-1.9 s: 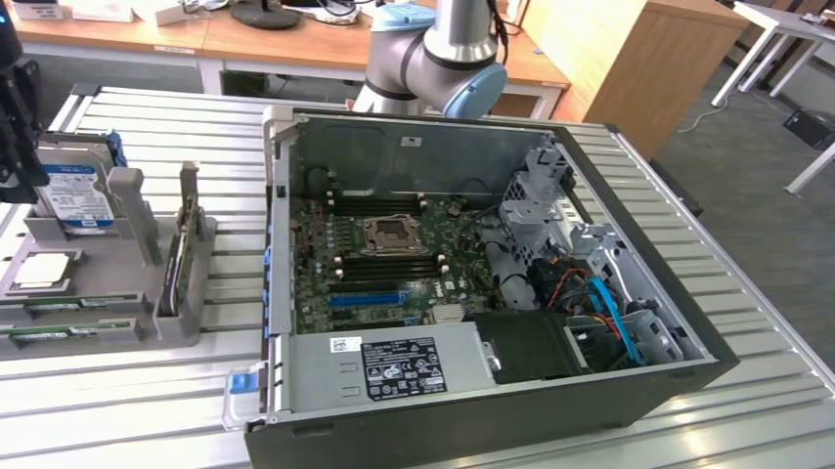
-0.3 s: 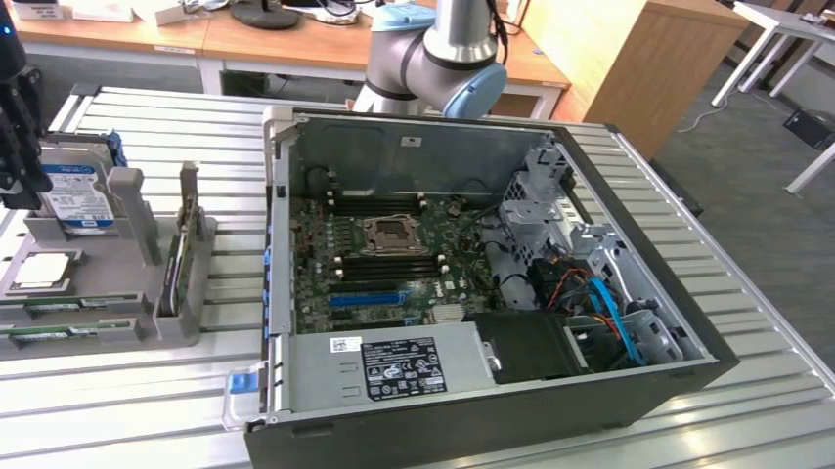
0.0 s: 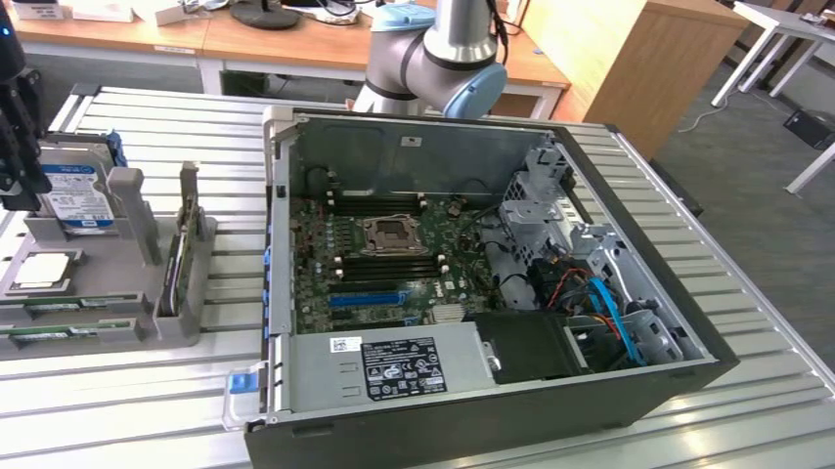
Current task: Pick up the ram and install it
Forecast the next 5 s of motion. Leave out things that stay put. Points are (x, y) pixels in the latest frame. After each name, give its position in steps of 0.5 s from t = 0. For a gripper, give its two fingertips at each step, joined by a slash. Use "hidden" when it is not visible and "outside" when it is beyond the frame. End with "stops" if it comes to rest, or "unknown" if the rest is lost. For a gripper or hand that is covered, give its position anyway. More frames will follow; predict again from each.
black robot gripper: (25, 208)/(39, 191) (23, 212)/(37, 194) (21, 216)/(35, 198) (18, 220)/(32, 202) (15, 225)/(30, 205) (13, 228)/(27, 209) (13, 230)/(28, 211) (14, 233)/(28, 212) (14, 235)/(28, 214) stops

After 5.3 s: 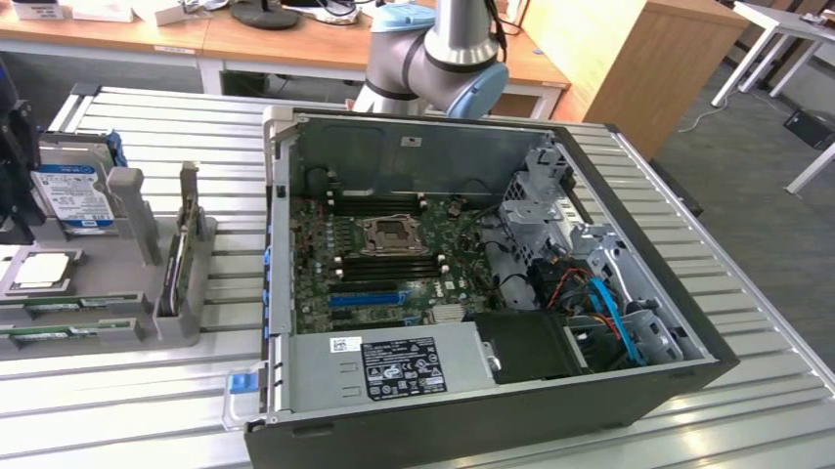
black robot gripper: (18, 242)/(33, 223) (20, 246)/(34, 226) (22, 250)/(37, 231) (24, 253)/(39, 234) (26, 256)/(41, 236) (28, 257)/(42, 238) (28, 259)/(43, 239) (29, 260)/(43, 241) (30, 261)/(44, 242) stops

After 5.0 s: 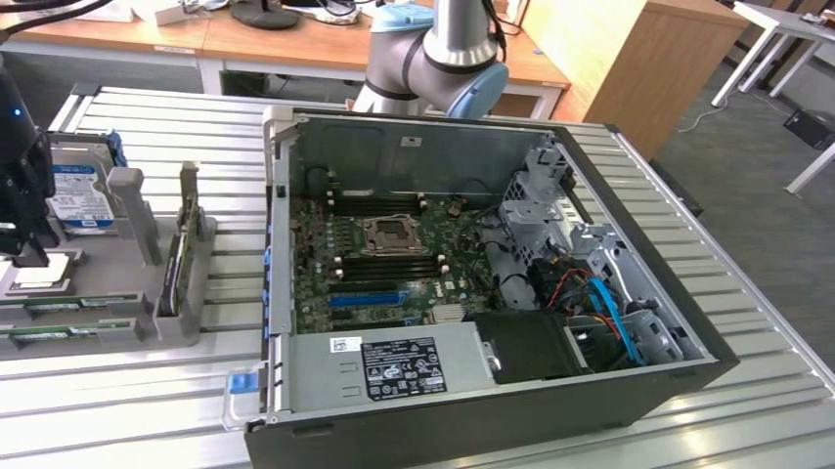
black robot gripper: (33, 266)/(47, 246) (34, 268)/(48, 248) (35, 270)/(50, 251) (36, 272)/(51, 253) (38, 274)/(52, 254) (39, 276)/(53, 256) (40, 278)/(53, 257) (38, 282)/(51, 261) (37, 285)/(50, 264) (35, 289)/(48, 268) (34, 291)/(47, 270)

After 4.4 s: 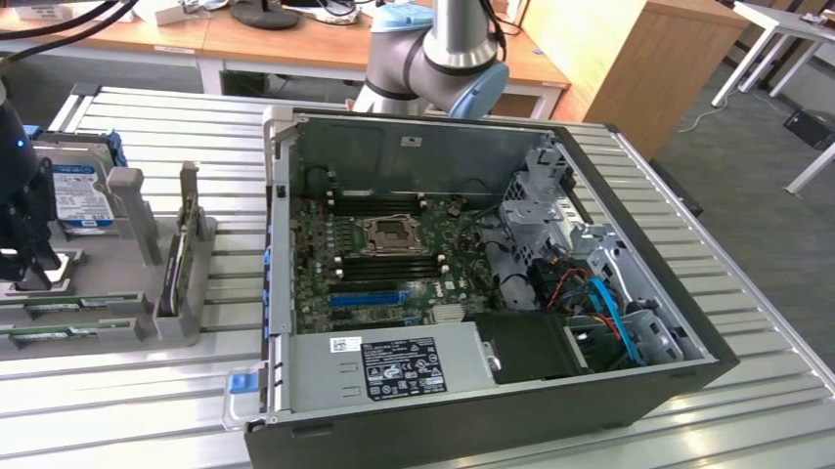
black robot gripper: (35, 288)/(48, 267) (34, 291)/(47, 269) (33, 294)/(46, 272) (34, 296)/(47, 274) (36, 298)/(49, 277) (38, 301)/(51, 280) (40, 305)/(54, 284) (42, 309)/(55, 288) (45, 312)/(57, 291) (47, 314)/(59, 293) (48, 317)/(61, 296)

